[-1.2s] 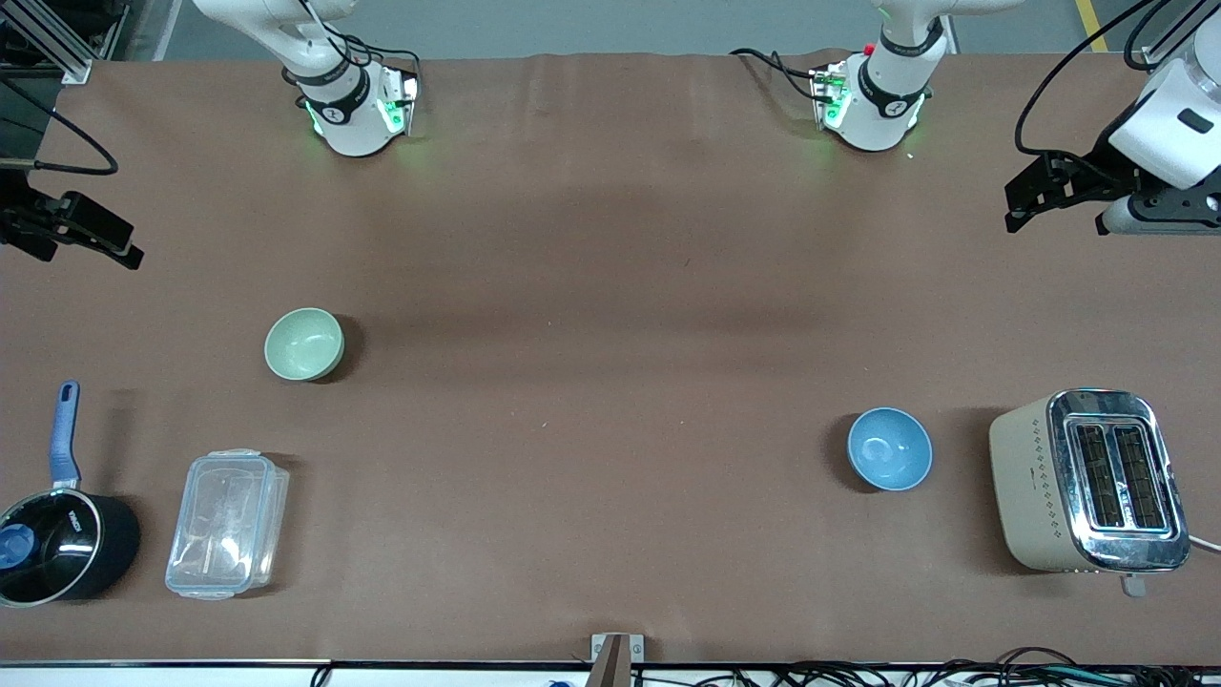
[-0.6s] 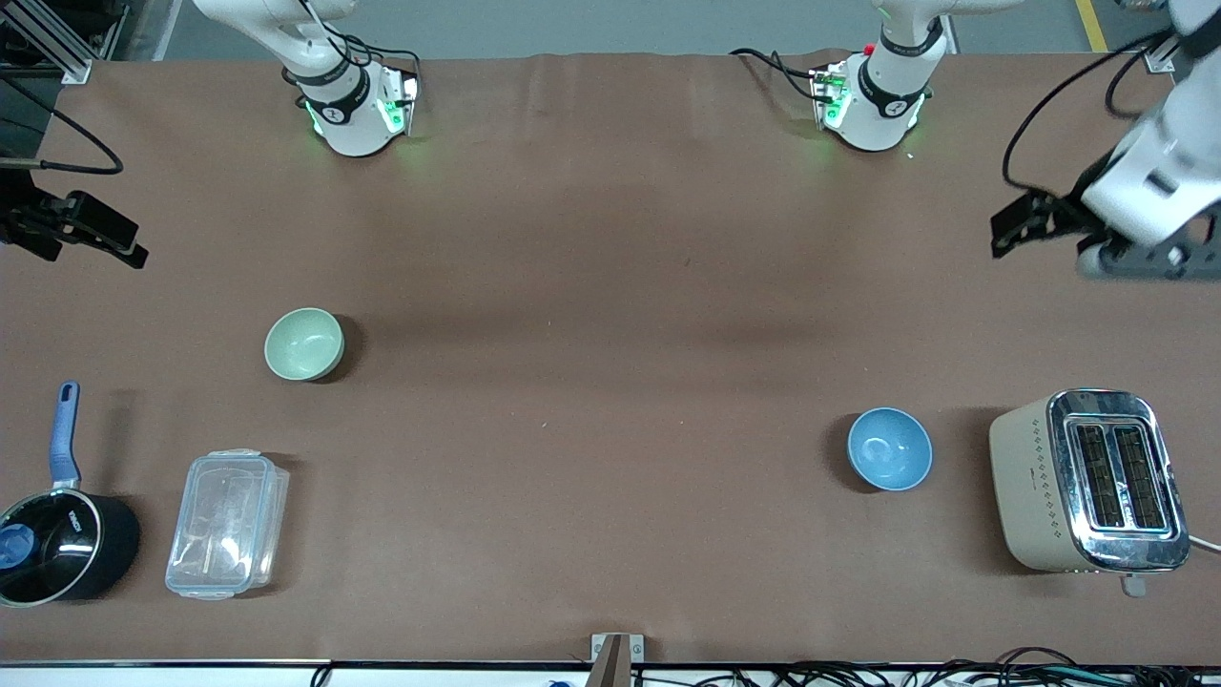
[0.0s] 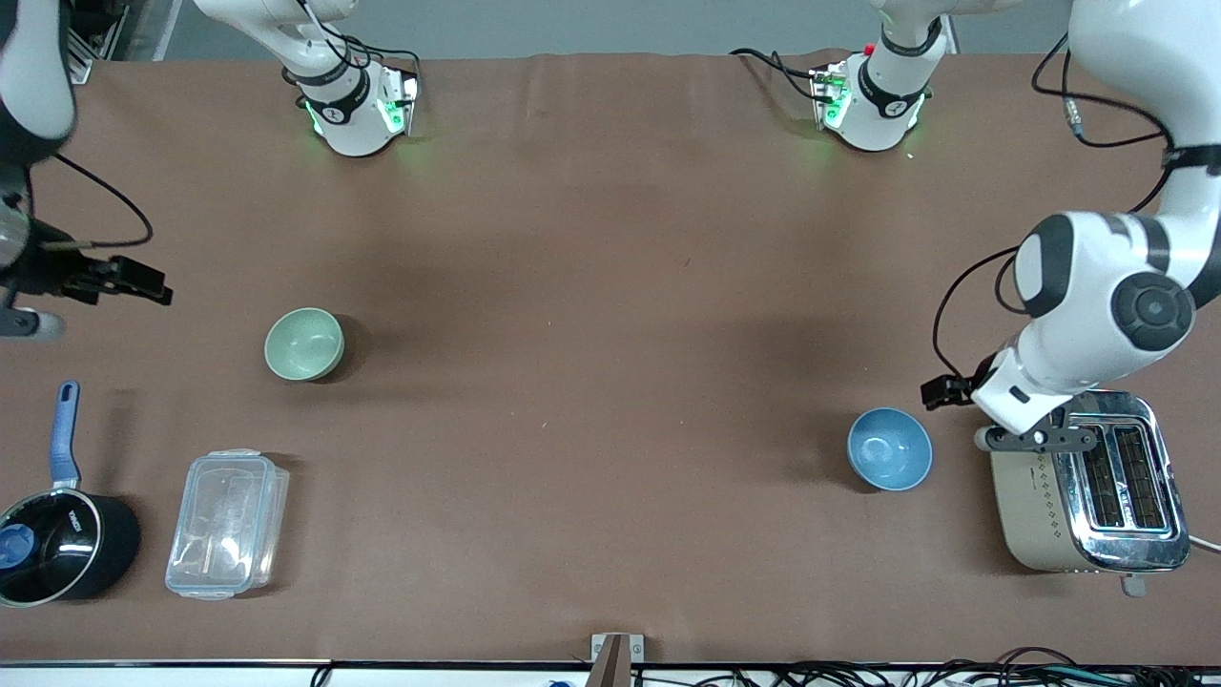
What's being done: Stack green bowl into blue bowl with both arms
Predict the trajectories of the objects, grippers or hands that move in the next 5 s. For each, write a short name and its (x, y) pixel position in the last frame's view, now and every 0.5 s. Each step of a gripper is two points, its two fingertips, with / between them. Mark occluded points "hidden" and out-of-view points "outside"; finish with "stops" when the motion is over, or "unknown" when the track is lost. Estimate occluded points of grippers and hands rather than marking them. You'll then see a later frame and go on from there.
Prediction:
green bowl: (303, 343) (303, 343) (306, 341) (309, 339) (293, 336) (318, 333) (450, 328) (554, 327) (572, 333) (590, 339) (595, 346)
blue bowl: (889, 448) (885, 447) (796, 423) (707, 398) (631, 371) (593, 353) stops
robot's left gripper: (930, 407)/(991, 407) (919, 447)/(966, 445) (914, 454)/(921, 454) (787, 426)/(790, 426) (632, 348)/(635, 347) (610, 358)/(626, 354) (665, 411)/(722, 393) (867, 377)/(939, 364) (980, 301)/(1065, 298) (1033, 227)/(1123, 229) (1022, 208)/(1107, 210)
robot's right gripper: (99, 298)/(167, 298) (205, 332)/(258, 333) (246, 339)/(293, 340) (269, 341)/(290, 341) (270, 339)/(273, 339) (250, 334)/(253, 334) (423, 313)/(426, 314) (534, 313)/(537, 314) (563, 324)/(566, 325) (566, 327)/(568, 328) (560, 334)/(563, 336)

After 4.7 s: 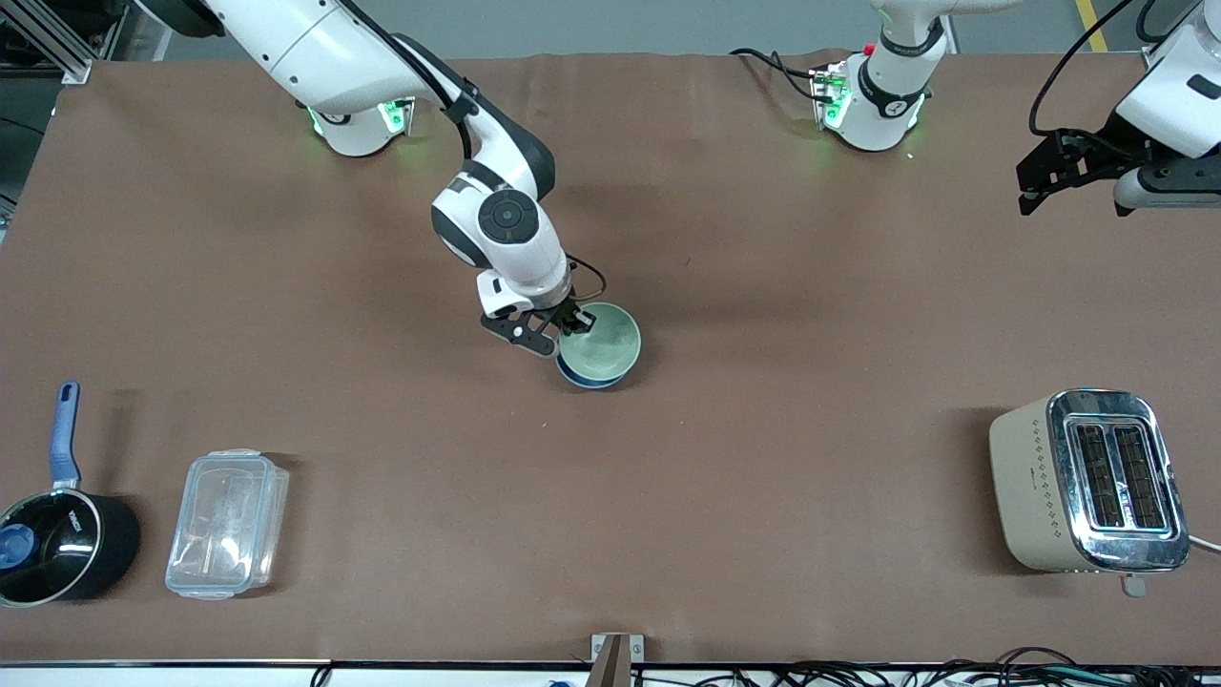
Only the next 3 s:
robot's right gripper: (566, 329)/(569, 330) (551, 332)/(569, 341) (513, 325)/(561, 348) (318, 317)/(384, 339) (145, 279)/(218, 296) (9, 217)/(98, 228) (32, 230)/(115, 238)

